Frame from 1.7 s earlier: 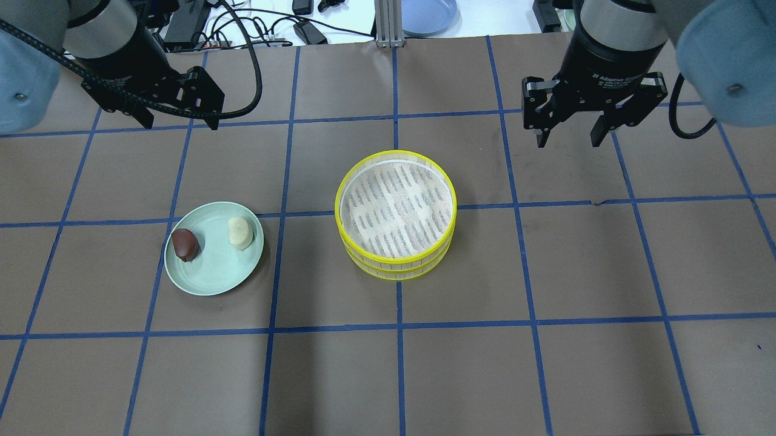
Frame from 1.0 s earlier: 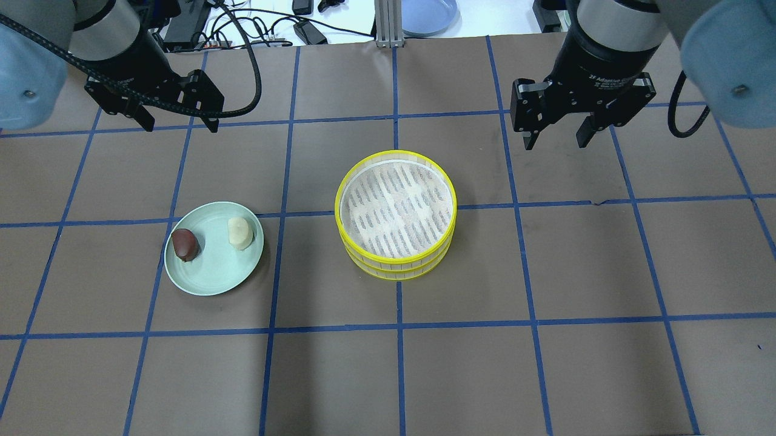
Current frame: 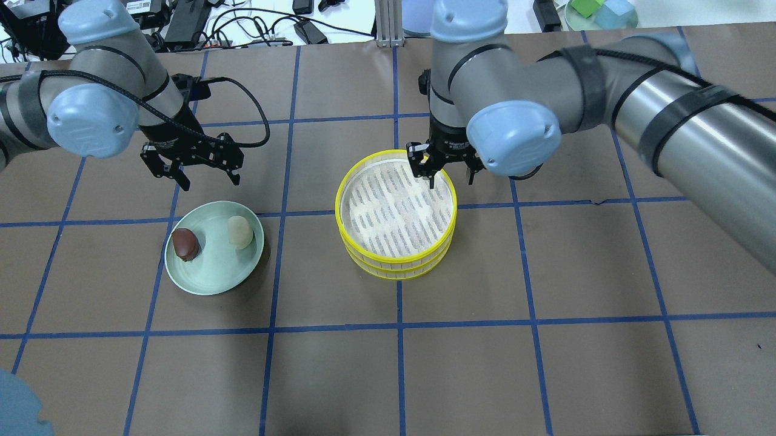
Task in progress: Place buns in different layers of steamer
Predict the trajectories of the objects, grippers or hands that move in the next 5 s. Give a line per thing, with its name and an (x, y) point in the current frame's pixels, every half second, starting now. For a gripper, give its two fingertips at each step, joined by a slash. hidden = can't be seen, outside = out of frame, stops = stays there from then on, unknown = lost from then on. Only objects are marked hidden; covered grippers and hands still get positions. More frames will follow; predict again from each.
yellow-rimmed steamer layer: (395, 208) (402, 199) (409, 190) (461, 182) (523, 183) (535, 185) (534, 188) (527, 189) (517, 189) (489, 191) (444, 197)
white bun: (240, 233) (240, 233) (240, 233) (243, 216) (254, 179) (308, 167) (364, 173) (383, 177) (395, 182) (399, 203) hidden
robot's left gripper: (190, 188)/(236, 183) (211, 219)/(252, 213) (222, 235)/(256, 230) (231, 231)/(241, 229) (241, 182)/(247, 180) (310, 156)/(314, 154) (364, 171)/(367, 169) (378, 195)/(397, 183) (363, 195)/(402, 171) (334, 187)/(375, 167) (223, 176)/(268, 169)
robot's right gripper: (434, 184)/(469, 180) (434, 195)/(458, 192) (459, 186)/(463, 186) (533, 164)/(538, 164) (590, 164)/(595, 164) (593, 169)/(598, 168) (592, 173)/(596, 172) (590, 173)/(594, 172) (573, 173)/(578, 172) (553, 176)/(558, 175) (499, 190)/(503, 190)

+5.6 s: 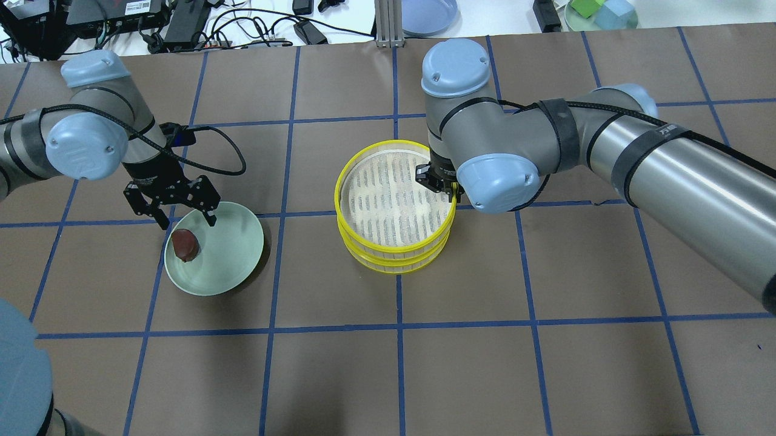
brown bun: (186, 245) (186, 245) (186, 237) (186, 228) (192, 216) (254, 179) (320, 164) (375, 178) (381, 206) (371, 235) (372, 236)
robot's left gripper: (169, 226)/(213, 223) (171, 243)/(213, 240) (176, 245)/(211, 242) (187, 238)/(196, 238) (187, 216)/(192, 215) (235, 168)/(239, 166) (323, 154)/(327, 152) (373, 180)/(377, 177) (367, 190)/(393, 171) (319, 174)/(364, 154) (202, 132)/(256, 125)
robot's right gripper: (454, 198)/(458, 198) (453, 201)/(457, 201) (450, 203)/(454, 203) (441, 194)/(464, 194) (455, 149)/(499, 148) (476, 135)/(528, 134) (524, 115)/(577, 115) (514, 117)/(584, 118) stops

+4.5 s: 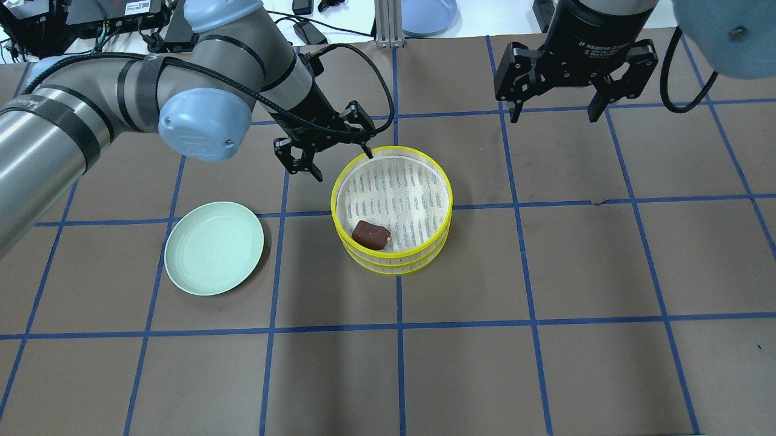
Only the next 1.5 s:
robot's left gripper: (324, 177)/(369, 155) (208, 133)/(262, 125) (123, 130)/(188, 131) (112, 128)/(181, 130)

